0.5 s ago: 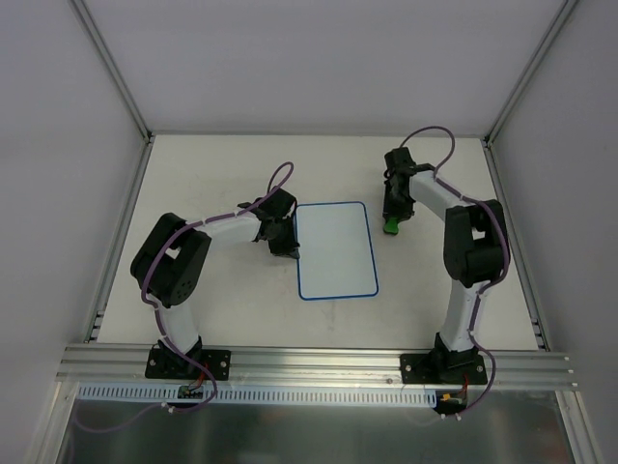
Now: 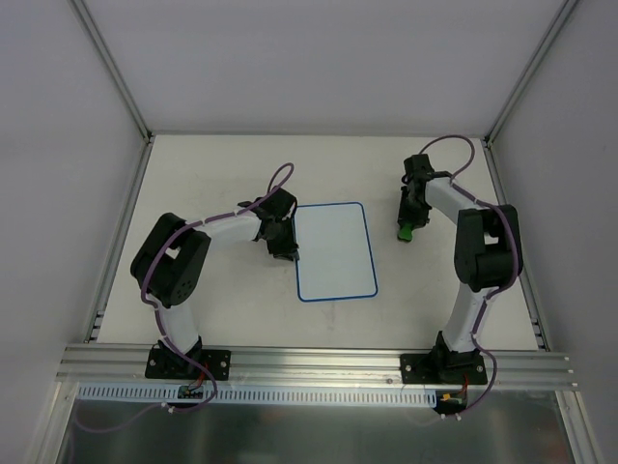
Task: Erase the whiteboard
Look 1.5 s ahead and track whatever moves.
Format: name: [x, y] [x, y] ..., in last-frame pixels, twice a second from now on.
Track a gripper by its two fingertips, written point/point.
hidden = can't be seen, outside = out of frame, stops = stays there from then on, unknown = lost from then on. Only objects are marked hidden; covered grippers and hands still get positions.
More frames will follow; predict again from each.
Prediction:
robot's left gripper: [292, 258]/[297, 257] [267, 251]/[297, 247] [204, 169]/[244, 164] [127, 144]/[178, 136]
robot's right gripper: [404, 226]/[411, 227] [400, 216]/[430, 223] [459, 156]/[499, 163] [505, 151]/[559, 159]

